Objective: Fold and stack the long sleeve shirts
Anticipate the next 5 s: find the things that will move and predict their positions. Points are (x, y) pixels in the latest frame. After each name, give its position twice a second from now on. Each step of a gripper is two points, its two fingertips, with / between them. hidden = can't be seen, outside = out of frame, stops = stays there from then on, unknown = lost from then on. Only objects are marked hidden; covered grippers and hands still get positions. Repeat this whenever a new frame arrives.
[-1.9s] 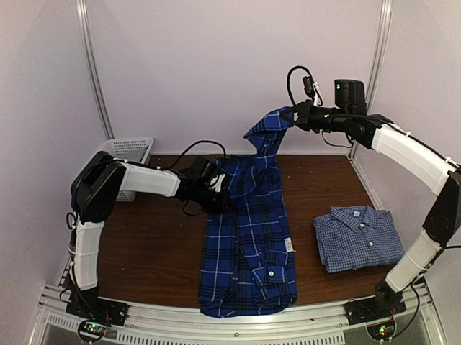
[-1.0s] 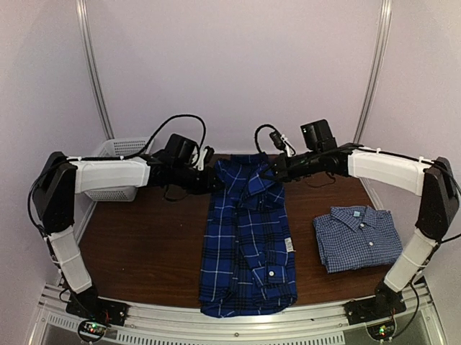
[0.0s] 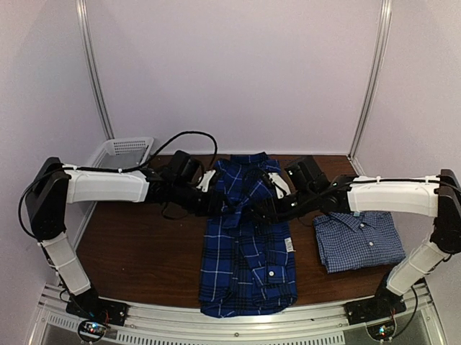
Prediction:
robot's left gripper: (220, 212)/(234, 212) (225, 216)/(239, 217) (229, 215)/(232, 216) (239, 214)/(239, 214) (228, 249)/(228, 249) (217, 258)/(217, 257) (213, 265)/(214, 265) (213, 268)/(213, 268) (205, 272)/(215, 271) (206, 244)/(220, 245) (219, 239)/(229, 239)
robot's right gripper: (252, 217)/(264, 215) (254, 228)/(266, 227) (250, 223)/(256, 223) (256, 207)/(256, 207) (254, 227)/(254, 227) (239, 251)/(239, 251) (230, 267)/(230, 267) (229, 268)/(229, 268) (222, 270)/(229, 267) (251, 191)/(261, 193) (236, 188)/(243, 190)

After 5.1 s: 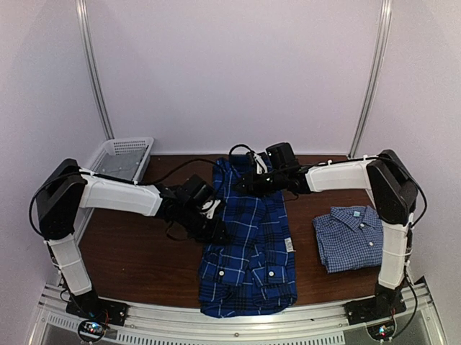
dark blue plaid shirt: (248, 239) (248, 239) (248, 239) (248, 239) (248, 239) (248, 242) (249, 253) (248, 257) stops
robot's left gripper: (219, 242)/(229, 242) (220, 247)/(229, 247) (216, 229)/(225, 229) (204, 189)/(212, 187) (208, 180)/(217, 178) (216, 188)/(217, 188) (204, 207)/(204, 207) (186, 205)/(191, 203) (191, 186)/(195, 184) (198, 188)/(202, 186) (198, 177)/(203, 175)
robot's right gripper: (233, 187)/(239, 190) (238, 189)/(244, 192) (242, 188)/(248, 191) (249, 172)/(257, 175) (248, 174)/(257, 176) (244, 173)/(253, 175) (232, 178)/(242, 179) (225, 199)/(237, 197) (225, 239)/(237, 235) (223, 256)/(234, 251) (220, 256)/(231, 250)

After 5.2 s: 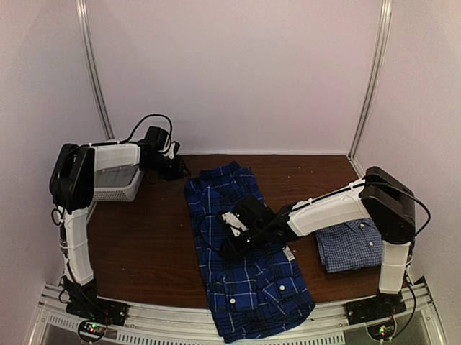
robot's left gripper: (184, 177)/(190, 175) (184, 184)/(189, 182) (192, 179)/(192, 179) (192, 171)/(192, 171) (191, 176)/(196, 175) (186, 158)/(191, 157) (218, 179)/(221, 178) (215, 171)/(218, 169) (215, 168)/(219, 166) (210, 142)/(215, 139) (214, 198)/(220, 196)
robot's right gripper: (219, 256)/(231, 250) (219, 256)/(230, 250) (219, 256)/(230, 250) (216, 255)/(227, 249) (215, 252)/(227, 246) (242, 200)/(255, 200) (250, 211)/(261, 212) (257, 214)/(268, 216) (258, 216)/(269, 217) (256, 216)/(268, 217) (259, 226)/(271, 226)

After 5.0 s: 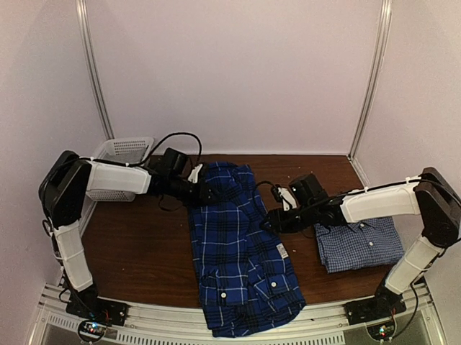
dark blue plaid shirt: (240, 253) (240, 253) (234, 242) (228, 231) stops
robot's left gripper: (215, 202)/(221, 200) (206, 222)/(212, 220) (205, 198)/(210, 196) (199, 186)/(205, 184) (187, 223)/(195, 222) (181, 256)/(189, 255) (187, 262)/(191, 262) (197, 262)/(197, 262) (191, 273)/(200, 274) (182, 267)/(201, 268) (164, 266)/(180, 261)
robot's right gripper: (259, 227)/(271, 227) (256, 241)/(266, 240) (246, 230)/(256, 230) (247, 217)/(258, 218) (256, 238)/(268, 237) (260, 257)/(271, 255) (260, 265)/(270, 263) (263, 269)/(264, 268) (260, 273)/(269, 271) (262, 268)/(277, 266) (264, 268)/(280, 268)

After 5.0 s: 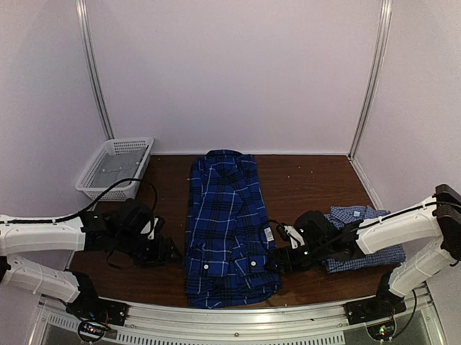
dark blue plaid shirt: (228, 233) (228, 233) (228, 233) (228, 233) (227, 234) (227, 234) (225, 216) (225, 196) (225, 203) (228, 218) (228, 216)
robot's left gripper: (166, 263)/(182, 258) (175, 271)/(186, 266) (184, 269)/(193, 264) (188, 273)/(195, 268) (191, 276)/(192, 275) (188, 274)/(188, 274) (186, 240)/(186, 240) (192, 209)/(192, 209) (194, 224)/(194, 224) (196, 234)/(197, 233) (193, 231)/(202, 222)
robot's right gripper: (265, 268)/(281, 268) (264, 266)/(277, 269) (262, 266)/(273, 268) (263, 267)/(271, 270) (265, 271)/(268, 272) (266, 271)/(266, 271) (261, 232)/(261, 232) (253, 202)/(253, 202) (255, 219)/(255, 219) (259, 234)/(261, 234) (257, 227)/(269, 230)

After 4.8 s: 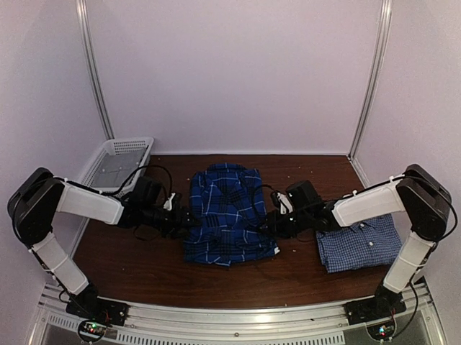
robot's left gripper: (194, 231)/(202, 224) (190, 232)/(201, 224) (184, 240)/(195, 233) (188, 251)/(199, 246) (197, 246)/(200, 244) (196, 244)/(202, 241) (192, 246)/(201, 242) (189, 258)/(200, 254) (198, 261)/(208, 257) (204, 252)/(207, 250) (211, 228)/(211, 228)
robot's right gripper: (257, 229)/(265, 231) (262, 223)/(276, 225) (260, 234)/(273, 233) (262, 247)/(274, 245) (259, 245)/(265, 243) (257, 236)/(257, 236) (256, 231)/(256, 231) (256, 228)/(256, 228) (256, 228)/(256, 228) (256, 226)/(256, 226) (255, 218)/(255, 218)

